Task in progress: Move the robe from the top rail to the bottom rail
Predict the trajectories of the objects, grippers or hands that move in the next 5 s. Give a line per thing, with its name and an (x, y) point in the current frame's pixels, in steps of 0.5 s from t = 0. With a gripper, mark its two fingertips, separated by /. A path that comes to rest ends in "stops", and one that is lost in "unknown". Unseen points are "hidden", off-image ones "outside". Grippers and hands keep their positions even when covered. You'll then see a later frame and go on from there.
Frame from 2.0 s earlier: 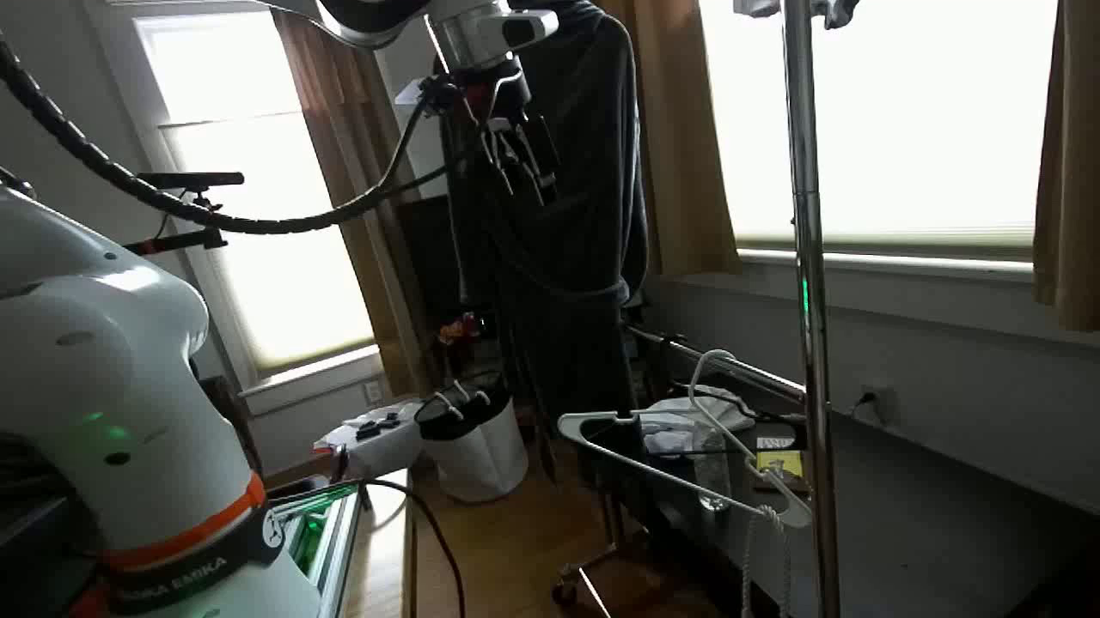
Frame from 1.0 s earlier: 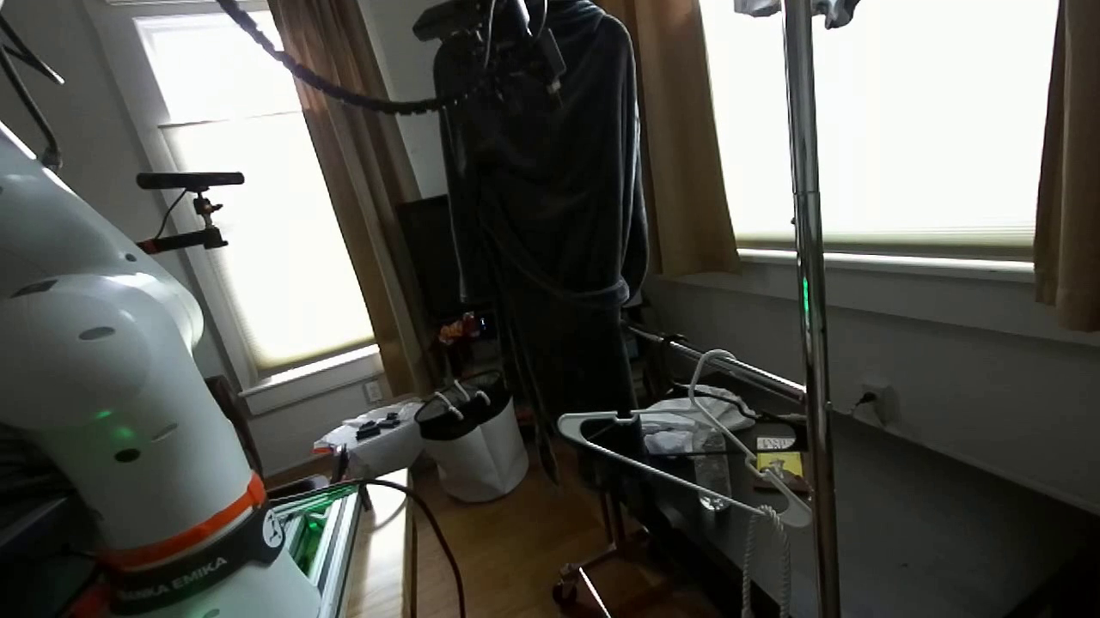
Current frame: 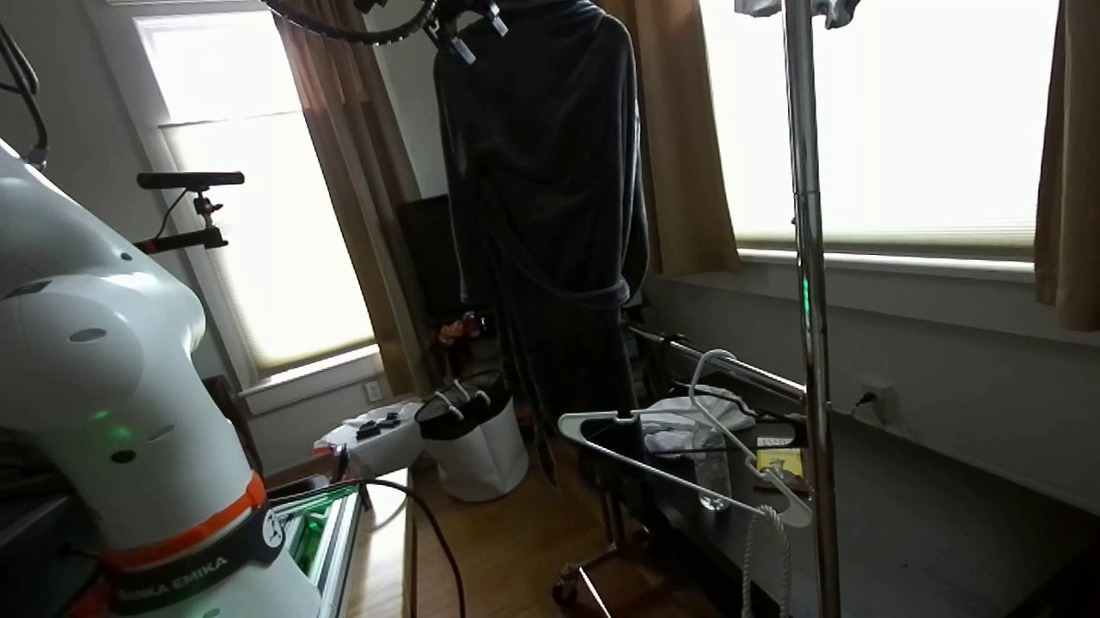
gripper: (506, 34)/(476, 61) (473, 1)/(445, 30) outside/(441, 11) outside/(444, 12) outside/(441, 5) outside/(452, 16) outside/(451, 12) (465, 15)/(456, 25) (478, 26)/(475, 38) (481, 5)/(479, 13) (480, 11)/(480, 13)

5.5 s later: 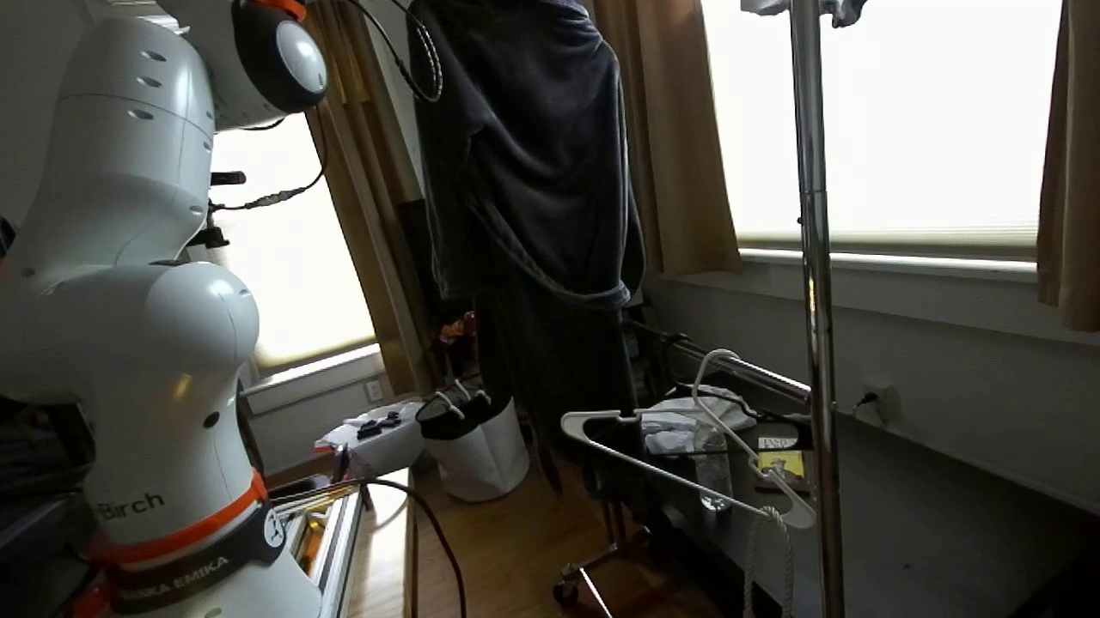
dark grey robe with hanger: (536, 215) (510, 202) (504, 199) (482, 232) (443, 309) (449, 331) (485, 299) (477, 323) (485, 330) (489, 330) (493, 324)
gripper: outside outside outside outside (372, 38)/(374, 39) (415, 83)/(416, 84) (427, 98)/(428, 99) (442, 106)/(442, 106) (446, 114)/(446, 114) (451, 122)/(451, 122) (471, 105)/(470, 105)

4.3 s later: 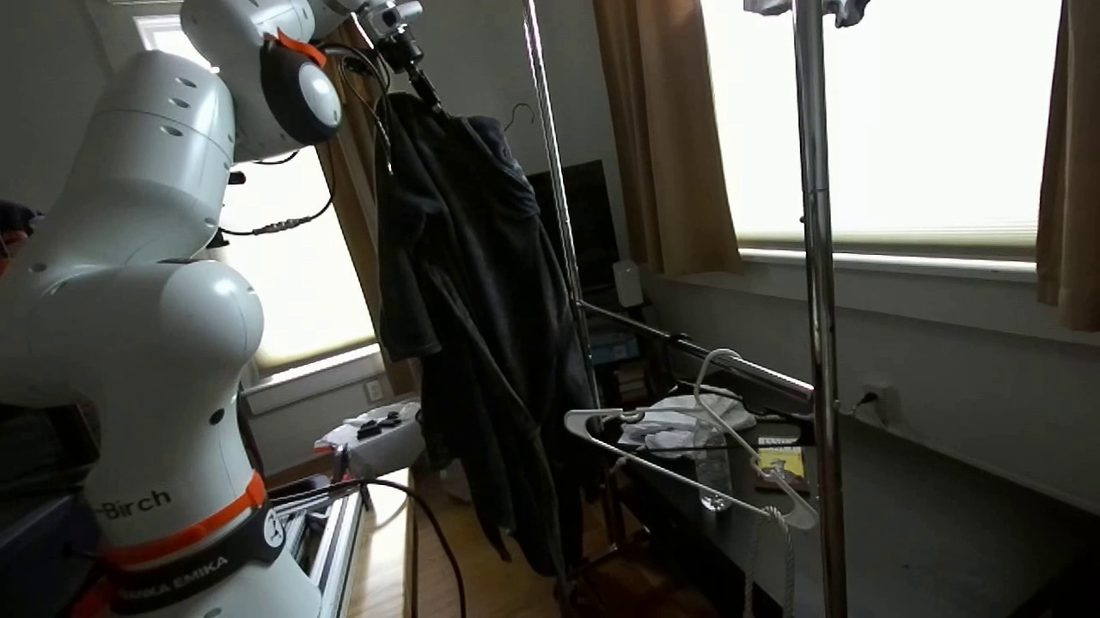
dark grey robe with hanger: (488, 333) (490, 324) (499, 323) (492, 332) (497, 337) (517, 348) (532, 373) (529, 385) (542, 391) (548, 405) (546, 422)
gripper: (449, 120)/(449, 120) (463, 110)/(462, 110) (477, 106)/(477, 105) (452, 120)/(452, 121) (447, 109)/(447, 109) (485, 123)/(485, 124) (514, 168)/(513, 169) (502, 176)/(500, 176) (527, 188)/(526, 188) (525, 222)/(525, 222) (515, 242)/(513, 242)

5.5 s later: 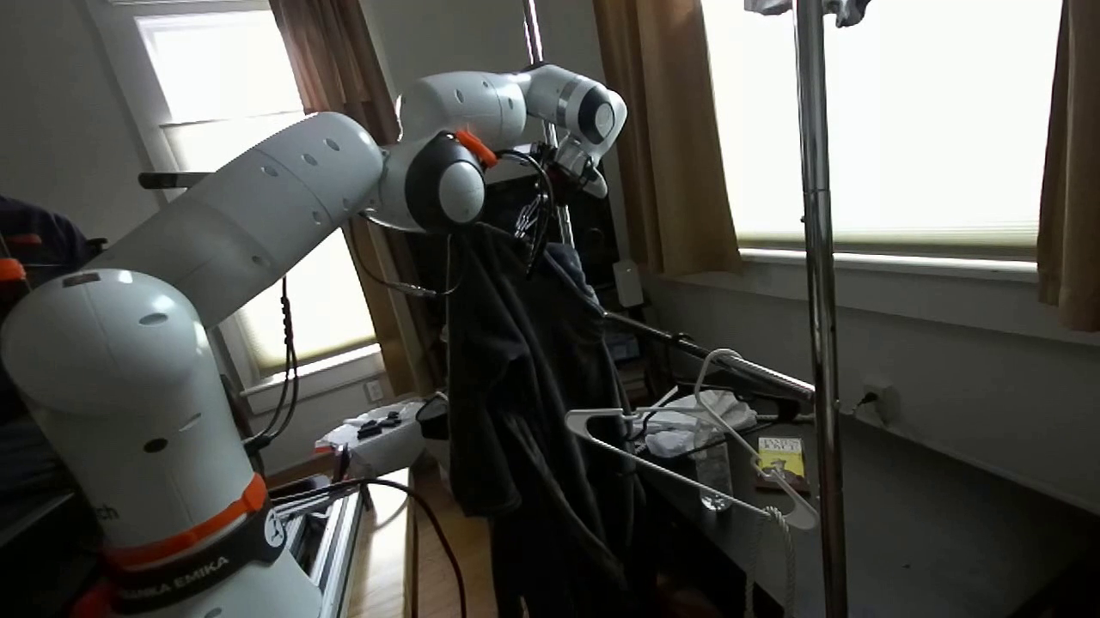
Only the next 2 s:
dark grey robe with hanger: (543, 439) (542, 466) (546, 478) (552, 479) (568, 510)
gripper: (516, 251)/(515, 251) (510, 290)/(509, 289) (516, 304)/(515, 303) (523, 304)/(522, 303) (526, 305)/(525, 302)

